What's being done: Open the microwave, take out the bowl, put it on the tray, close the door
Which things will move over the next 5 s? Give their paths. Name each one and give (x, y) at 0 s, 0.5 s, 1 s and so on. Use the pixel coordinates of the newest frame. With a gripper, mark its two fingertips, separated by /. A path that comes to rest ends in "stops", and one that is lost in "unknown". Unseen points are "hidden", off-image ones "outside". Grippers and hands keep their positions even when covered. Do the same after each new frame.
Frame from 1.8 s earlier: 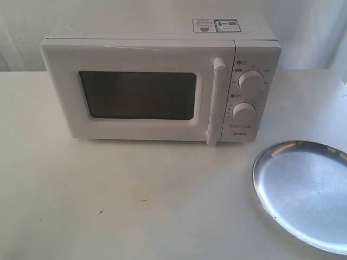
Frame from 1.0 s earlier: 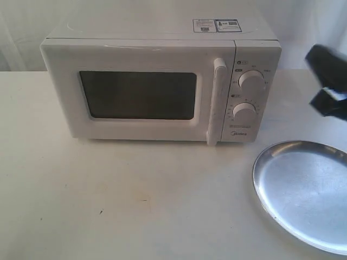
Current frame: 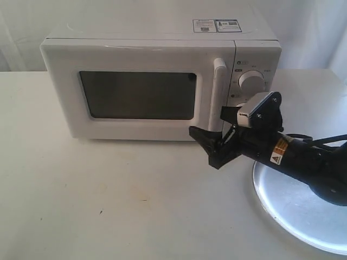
white microwave door: (139, 91) (138, 91) (137, 91) (132, 106) (128, 114) (80, 141) (40, 152) (29, 151) stops
cream patterned bowl: hidden hidden hidden hidden hidden (148, 94) (148, 94) (152, 88) (185, 101) (237, 130) (289, 159)
robot's right gripper: (195, 128)/(218, 109) (199, 109)/(206, 104) (196, 110)/(203, 104) (181, 137)/(187, 128) (171, 165)/(176, 155) (182, 231)/(182, 230) (137, 107)/(154, 77) (150, 109)/(156, 98) (171, 124)/(172, 122) (305, 178)/(306, 176) (299, 192)/(300, 191)

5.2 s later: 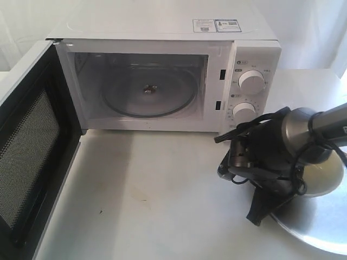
white microwave door: (28, 151) (28, 151) (28, 151) (28, 151) (68, 129) (107, 108) (139, 91) stops
cream patterned bowl: (310, 170) (298, 169) (298, 169) hidden hidden hidden (298, 169) stops
robot's right gripper: (289, 188)/(290, 186) (271, 180)/(292, 146) (29, 94)/(41, 73) outside outside (3, 63)/(3, 63) (176, 82)/(176, 82) (117, 94)/(117, 94) (149, 120)/(149, 120) (169, 116)/(169, 116) (154, 75)/(154, 75)

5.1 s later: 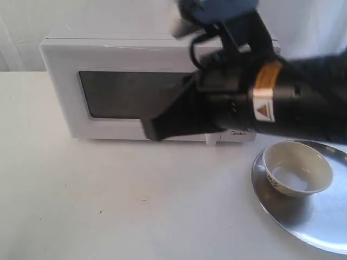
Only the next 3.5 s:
robot's right gripper: (170, 89)/(170, 89) (344, 141)/(344, 140) outside outside outside stops

